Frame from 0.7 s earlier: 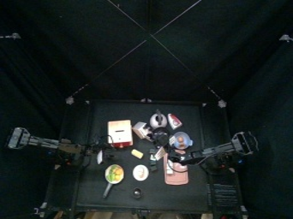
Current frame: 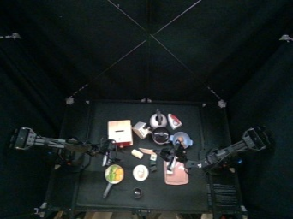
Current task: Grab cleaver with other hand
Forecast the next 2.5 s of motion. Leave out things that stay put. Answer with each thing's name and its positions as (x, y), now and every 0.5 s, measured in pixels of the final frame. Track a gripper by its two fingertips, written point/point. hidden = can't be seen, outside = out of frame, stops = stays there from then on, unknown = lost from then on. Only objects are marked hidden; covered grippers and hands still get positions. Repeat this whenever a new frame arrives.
toy cleaver: (148, 151) (149, 157) (150, 160) (150, 158) stops
left gripper: (124, 161)/(124, 151) (130, 161)/(130, 150) (135, 161)/(136, 149) (139, 161)/(139, 151) (141, 160)/(141, 153) (143, 158)/(143, 156)
right gripper: (153, 152)/(154, 150) (154, 158)/(154, 156) (154, 160)/(154, 159) (156, 159)/(156, 157) stops

